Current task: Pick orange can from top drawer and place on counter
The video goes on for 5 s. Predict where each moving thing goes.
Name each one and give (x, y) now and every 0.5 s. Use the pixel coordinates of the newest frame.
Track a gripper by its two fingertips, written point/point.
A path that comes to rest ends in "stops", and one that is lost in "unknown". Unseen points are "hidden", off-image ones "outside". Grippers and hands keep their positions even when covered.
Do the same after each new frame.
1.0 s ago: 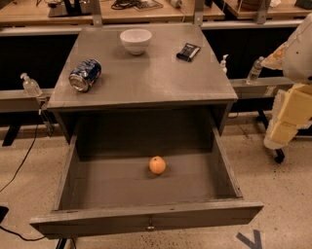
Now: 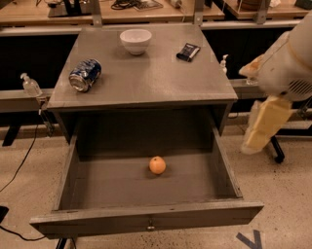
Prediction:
orange fruit: (157, 165) (157, 165) (157, 165) (157, 165) (157, 165) (157, 165) (157, 165) (158, 163) (161, 160) (171, 125) (178, 89)
robot gripper with yellow fingers: (248, 151)/(240, 72) (220, 147)/(220, 75) (202, 150)/(199, 81) (182, 165)/(182, 104) (167, 176)/(170, 121) (158, 181)/(163, 131) (151, 187)/(155, 141) (148, 177)/(150, 151) (152, 168)/(152, 152) (161, 136)/(161, 118) (169, 101)/(168, 82)

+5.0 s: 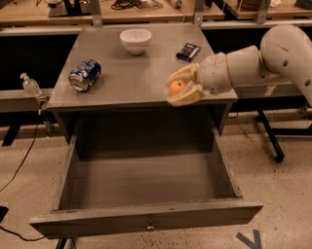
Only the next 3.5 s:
orange fruit: (178, 89) (165, 81) (152, 72) (148, 75) (145, 78) (142, 80) stops
robot gripper with yellow fingers: (169, 101)/(168, 82) (155, 91)/(156, 75) (141, 80)/(143, 68) (137, 82)/(141, 70) (134, 83)/(139, 72) (130, 87)/(140, 70) (126, 96)/(148, 62) (132, 93)/(153, 59)

